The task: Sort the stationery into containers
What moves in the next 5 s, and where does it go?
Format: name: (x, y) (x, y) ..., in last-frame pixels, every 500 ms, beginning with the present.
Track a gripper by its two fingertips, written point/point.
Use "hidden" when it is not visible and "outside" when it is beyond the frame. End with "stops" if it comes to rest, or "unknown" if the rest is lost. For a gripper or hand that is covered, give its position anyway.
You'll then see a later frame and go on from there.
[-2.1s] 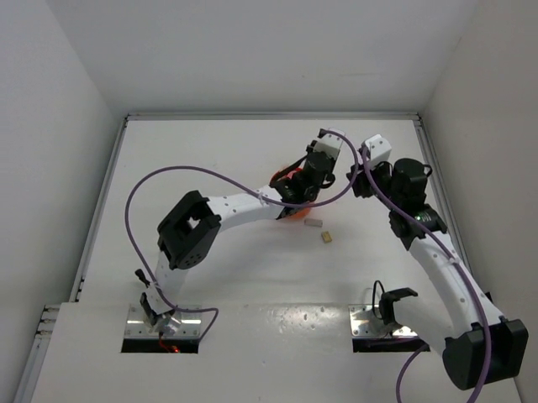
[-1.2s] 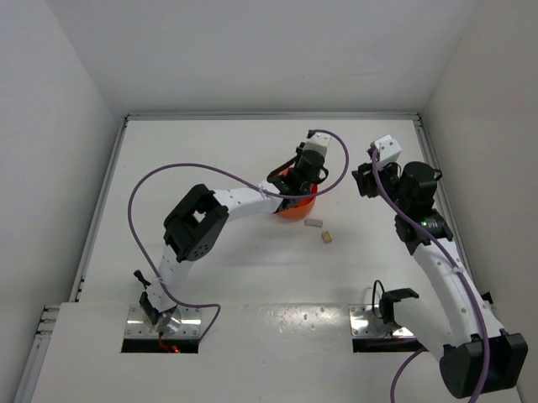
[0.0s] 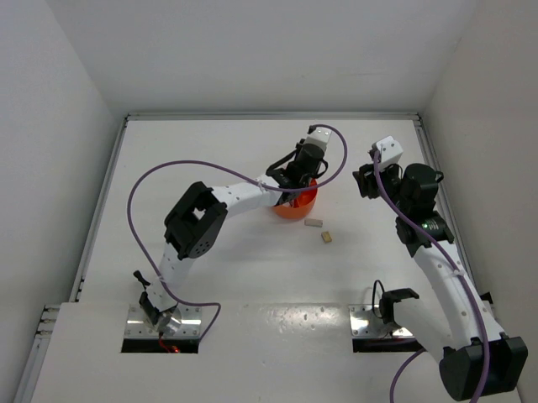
pink-capped bottle: hidden hidden hidden (292, 157) hidden (294, 179) stops
small white glue bottle: (288, 201) (288, 201) (288, 201) (296, 201) (303, 199) stops
robot's left gripper: (305, 155)/(312, 157) (305, 157)/(312, 159) (307, 158)/(314, 160) (305, 156)/(314, 160) (305, 157)/(311, 159) (305, 157)/(312, 159) (302, 131)/(313, 134) (231, 161)/(259, 165) (194, 199)/(223, 201) (191, 205)/(220, 207) (191, 207)/(219, 209)
robot's right gripper: (354, 171)/(365, 165) (355, 170)/(366, 165) (355, 170)/(366, 165) (356, 169)/(367, 164) (357, 169)/(368, 163) (357, 168)/(369, 163) (361, 169)/(361, 169) (333, 232)/(344, 214) (329, 245)/(336, 237) (323, 239)/(333, 229) (323, 237)/(331, 230)

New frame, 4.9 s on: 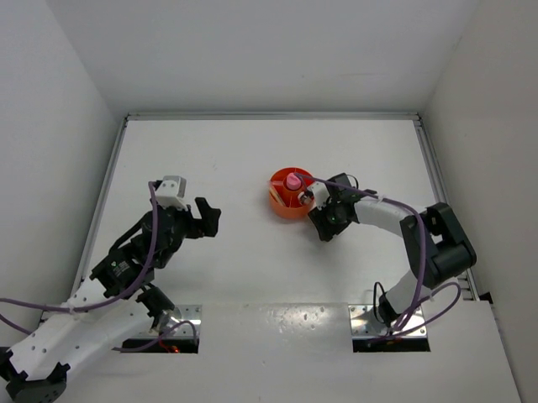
robot's right gripper: (322, 238)/(331, 230) (331, 230)/(332, 229) (317, 184)/(319, 182) (305, 179)/(307, 178) (301, 179)/(311, 173) (321, 170)/(321, 170) (327, 248)/(330, 227) (321, 235)/(325, 216) (317, 223)/(319, 213) (326, 230)/(326, 226) (331, 194)/(333, 190)

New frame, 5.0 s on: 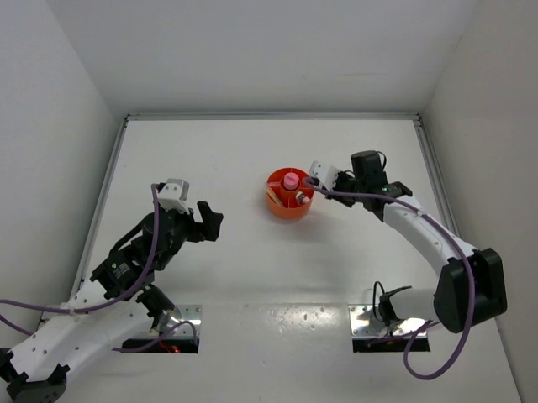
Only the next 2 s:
robot's left gripper: (194, 210)/(222, 213) (194, 210)/(222, 214) (194, 210)/(222, 214) (194, 210)/(222, 214) (206, 212)/(217, 213)
robot's right gripper: (331, 194)/(333, 190) (316, 170)/(318, 167) (309, 177)/(311, 174) (307, 186)/(312, 177) (317, 165)/(318, 164)

